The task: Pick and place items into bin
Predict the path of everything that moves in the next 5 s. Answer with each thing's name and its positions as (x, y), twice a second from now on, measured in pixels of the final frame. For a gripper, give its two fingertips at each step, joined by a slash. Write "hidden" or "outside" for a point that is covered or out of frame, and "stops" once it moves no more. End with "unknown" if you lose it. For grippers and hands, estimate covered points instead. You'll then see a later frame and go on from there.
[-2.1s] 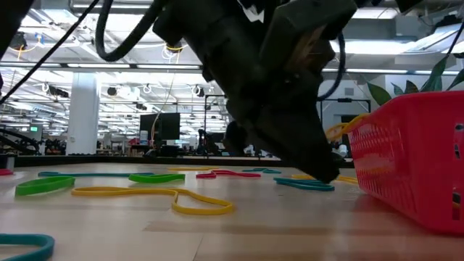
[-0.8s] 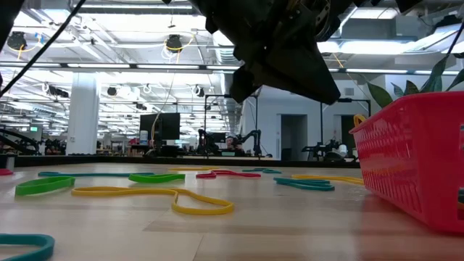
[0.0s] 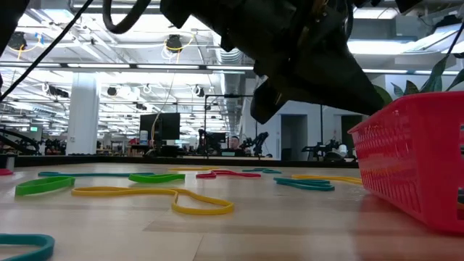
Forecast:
red rubber band: (5, 172) (5, 172) (5, 172) (5, 172) hidden hidden (14, 167) (88, 115) (212, 28) (349, 18) (365, 90)
robot's left gripper: (383, 103)/(383, 103) (284, 70)/(284, 70) (163, 12)/(163, 12) (63, 121)/(63, 123) (8, 168)/(6, 172) outside outside (105, 104)/(105, 104) outside outside outside
robot's right gripper: outside outside outside outside outside outside outside outside (268, 61)/(268, 61) (251, 43)/(251, 43) (256, 49)/(256, 49)

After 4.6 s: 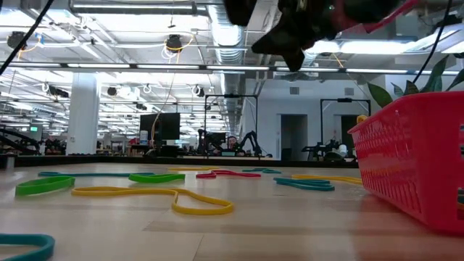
red rubber band: (377, 16) (363, 108) (346, 157) (342, 161) (342, 161) (340, 159) (336, 156) (371, 99) (403, 53) hidden hidden
robot's left gripper: outside outside outside (364, 65)/(371, 54) (319, 140)/(325, 138) (336, 143)/(343, 140) (357, 175)/(359, 174) (365, 34)/(365, 34) (402, 56)/(403, 55) (382, 87)/(395, 75) (236, 4)/outside
robot's right gripper: (253, 49)/(253, 49) (258, 46)/(258, 46) (267, 43)/(267, 43) (279, 62)/(279, 62) (279, 61)/(279, 61) (279, 61)/(279, 61) (279, 61)/(279, 61) (280, 56)/(280, 57) (279, 41)/(279, 41) (279, 42)/(279, 42) (275, 36)/(275, 36)

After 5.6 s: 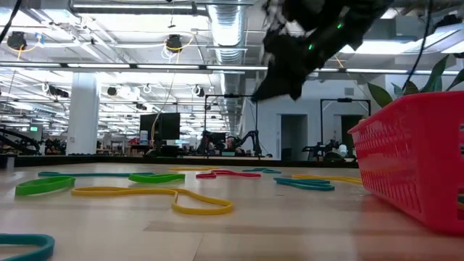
teal rubber band: (262, 170) (262, 170) (262, 170) (262, 170) (262, 170) (261, 170) (293, 122) (335, 57) hidden hidden hidden
robot's left gripper: (173, 1)/outside (162, 8)/(166, 6) (160, 10)/(163, 7) (160, 10)/(163, 7) (160, 10)/(163, 7) (159, 10)/(163, 7) (159, 10)/(162, 8) (158, 7)/(161, 4) (155, 0)/outside outside (165, 22)/(170, 21)
robot's right gripper: (252, 101)/(252, 101) (269, 156)/(269, 156) (267, 164)/(270, 164) (265, 165)/(269, 164) (264, 165)/(268, 164) (264, 179)/(268, 177) (267, 131)/(267, 131) (355, 44)/(355, 44) (423, 127)/(423, 128) (378, 121)/(369, 125) (361, 97)/(354, 103)

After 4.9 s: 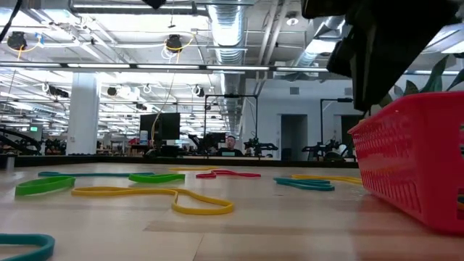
yellow rubber band: (194, 168) (194, 168) (194, 168) (194, 168) (211, 136) (241, 84) (271, 31) (335, 30) (398, 69) hidden hidden
robot's left gripper: (160, 10)/(165, 7) (175, 75)/(178, 77) (191, 142)/(195, 142) (195, 160)/(200, 160) (197, 180)/(200, 181) (218, 161)/(218, 161) outside outside (403, 48)/(403, 48) (401, 60)/(412, 44) (288, 36)/(293, 24)
robot's right gripper: (365, 103)/(358, 109) (365, 43)/(357, 50) outside (314, 57)/(313, 61) (313, 80)/(311, 84) (331, 76)/(328, 80) (343, 87)/(341, 91) (335, 94)/(335, 97) (337, 92)/(337, 96) (343, 96)/(342, 99) (311, 98)/(312, 100)

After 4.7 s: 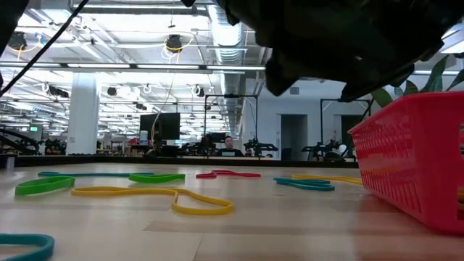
red rubber band: (228, 174) (228, 174) (228, 174) (228, 173) (228, 173) (262, 126) (356, 89) hidden hidden hidden hidden
robot's left gripper: (373, 78)/(385, 60) (254, 2)/outside outside outside outside outside outside outside outside outside outside
robot's right gripper: (343, 96)/(342, 100) (284, 96)/(285, 99) (234, 144)/(236, 144) (227, 168)/(230, 167) (224, 182)/(227, 181) (241, 133)/(241, 133) (390, 33)/(390, 33) (436, 152)/(426, 152) (384, 131)/(376, 133) (312, 105)/(311, 106) (317, 168)/(317, 167)

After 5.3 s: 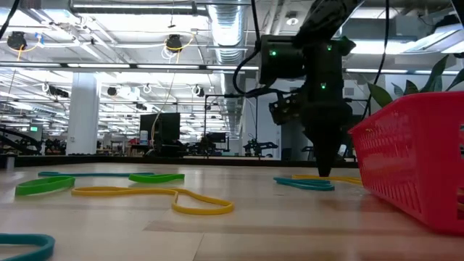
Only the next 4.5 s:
red plastic basket: (413, 159) (413, 159) (413, 159) (417, 156) (450, 132) (457, 127) stops
long yellow rubber band: (331, 179) (328, 166) (350, 108) (389, 68) (421, 63) (319, 54) hidden hidden hidden hidden
robot's right gripper: (322, 179)/(322, 178) (319, 172)/(319, 172) (346, 52)/(346, 52) outside outside (326, 0)/(326, 0) outside outside outside outside

